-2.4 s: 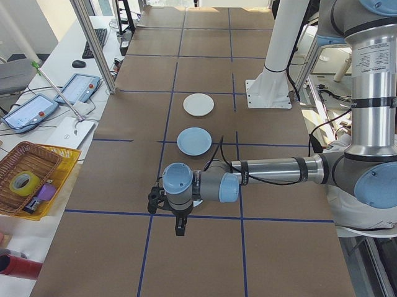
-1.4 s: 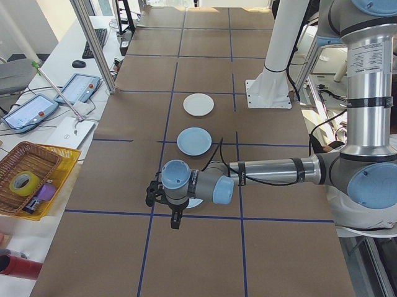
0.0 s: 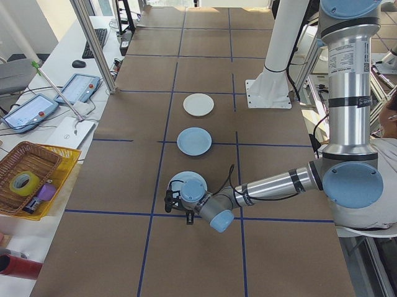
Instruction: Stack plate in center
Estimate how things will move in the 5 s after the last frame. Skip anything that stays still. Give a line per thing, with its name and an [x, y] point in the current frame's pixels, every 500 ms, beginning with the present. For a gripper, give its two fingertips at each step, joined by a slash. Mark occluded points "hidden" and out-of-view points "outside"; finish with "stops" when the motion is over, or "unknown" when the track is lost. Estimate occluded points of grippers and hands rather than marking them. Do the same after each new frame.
light blue plate: [189, 189] [190, 189] [188, 171] [186, 153] [189, 148] [193, 143] stops
robot gripper: [190, 223]/[190, 210] [189, 218]/[190, 209] [188, 201]/[189, 192] [187, 182]/[188, 173] [189, 169]/[189, 160] [190, 156]/[191, 148] [194, 143]/[193, 135] [198, 131]/[197, 123] [202, 120]/[200, 113] [203, 119]/[201, 113] [201, 124]/[200, 118]

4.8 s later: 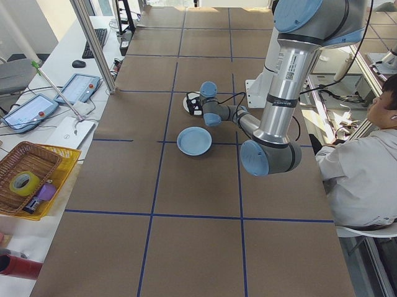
white plate: [198, 105] [197, 114] [196, 123] [194, 132] [194, 140] stops
robot gripper: [203, 119]/[202, 113] [199, 129]/[198, 123] [195, 140]/[195, 133] [192, 150]/[192, 143] [192, 159]/[192, 152] [186, 176]/[187, 167] [180, 194]/[182, 183] [174, 211]/[178, 199] [174, 223]/[177, 211] [174, 236]/[176, 222] [175, 237]/[177, 223]

